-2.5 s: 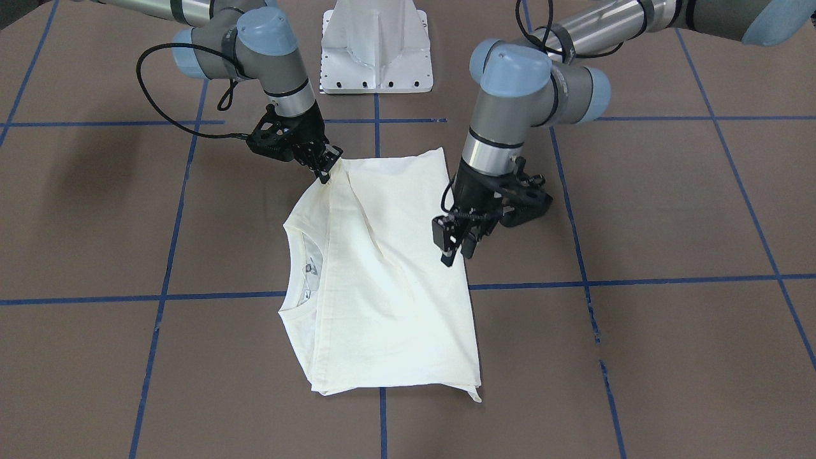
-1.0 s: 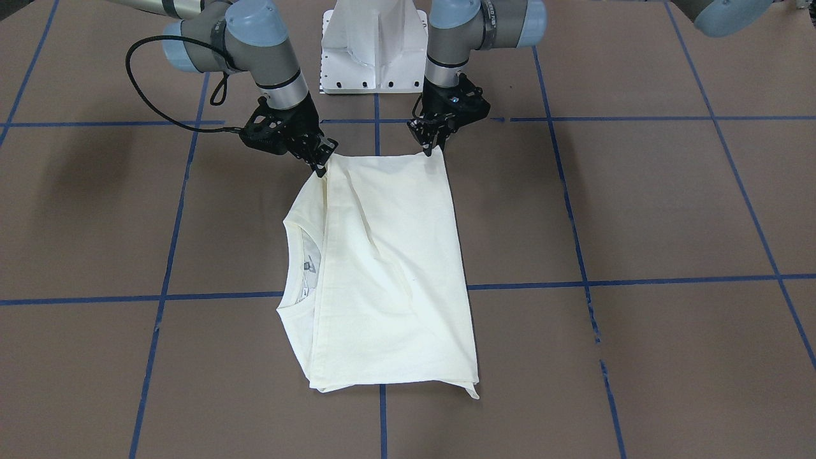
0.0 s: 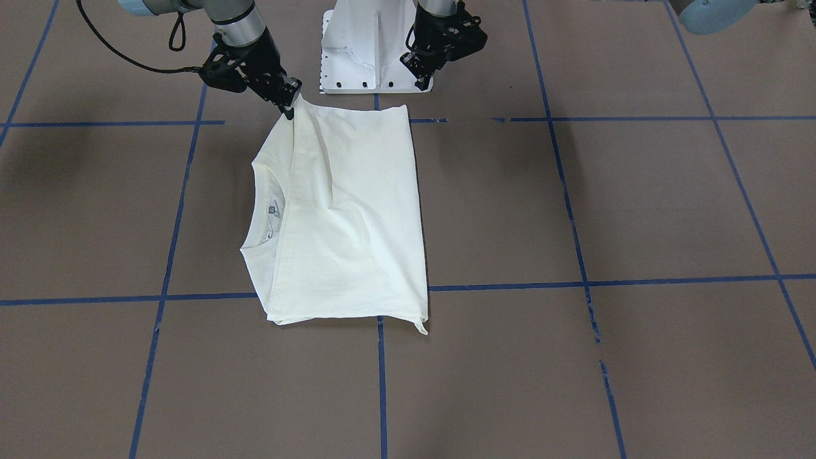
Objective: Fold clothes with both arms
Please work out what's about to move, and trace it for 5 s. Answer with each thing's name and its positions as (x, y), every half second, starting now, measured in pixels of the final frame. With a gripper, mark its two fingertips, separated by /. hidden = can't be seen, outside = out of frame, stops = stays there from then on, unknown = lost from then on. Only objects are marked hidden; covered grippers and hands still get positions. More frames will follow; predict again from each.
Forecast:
white T-shirt: (342, 218) (342, 218) (342, 218) (342, 218) (342, 217) (342, 215) (342, 227) (343, 251) (344, 275) stops
robot's left gripper: (422, 91)/(420, 91) (405, 100)/(394, 103) (403, 105)/(394, 107) (408, 112)/(393, 116) (409, 114)/(395, 118) (401, 113)/(401, 113) (401, 98)/(400, 98) (406, 181)/(405, 181) (430, 291)/(429, 292) (473, 304)/(440, 319) (446, 258)/(429, 262)
robot's right gripper: (292, 118)/(291, 118) (292, 119)/(291, 118) (292, 119)/(291, 118) (293, 119)/(292, 118) (293, 118)/(292, 118) (294, 118)/(293, 117) (289, 123)/(287, 123) (277, 209)/(276, 209) (272, 310)/(270, 309) (271, 350)/(238, 340) (289, 338)/(245, 324)

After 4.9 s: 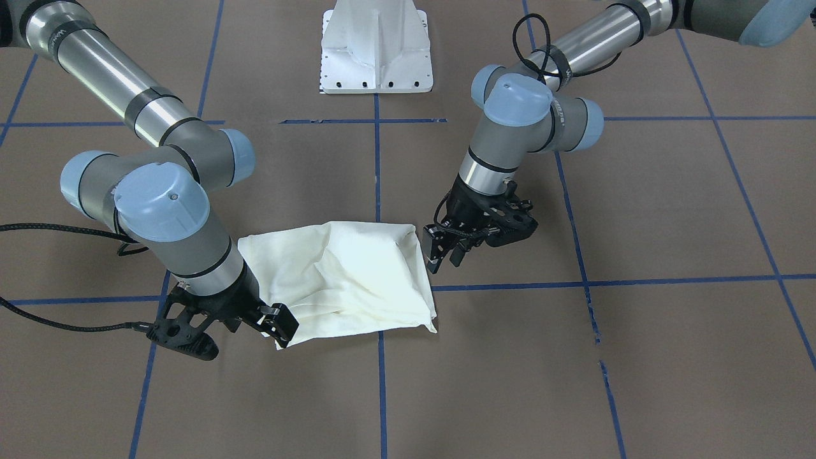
robot's left gripper: (456, 263)/(430, 270) (419, 241)/(419, 241) (421, 256)/(421, 256) (412, 262)/(412, 262) (398, 228)/(398, 228) (401, 197)/(401, 197) (410, 206)/(410, 206) (400, 225)/(399, 225) (430, 215)/(429, 215) (508, 208)/(508, 207) (686, 208)/(674, 205)
robot's right gripper: (285, 342)/(239, 328) (297, 323)/(279, 317) (300, 311)/(300, 311) (302, 310)/(302, 310) (302, 310)/(302, 310) (303, 309)/(303, 309) (304, 309)/(304, 309) (272, 305)/(272, 305) (215, 300)/(215, 300) (67, 295)/(67, 295) outside

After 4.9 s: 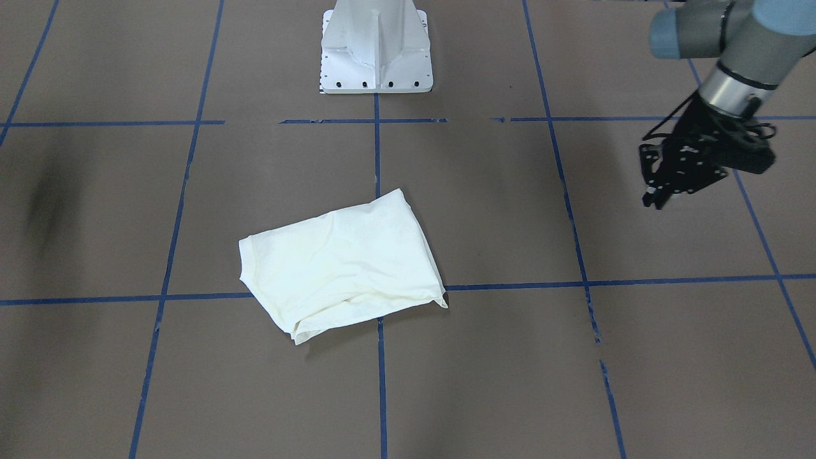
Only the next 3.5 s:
robot's left gripper: (652, 207)/(647, 206) outside/(787, 194) outside/(803, 183) outside/(806, 183) outside/(811, 179) outside outside outside

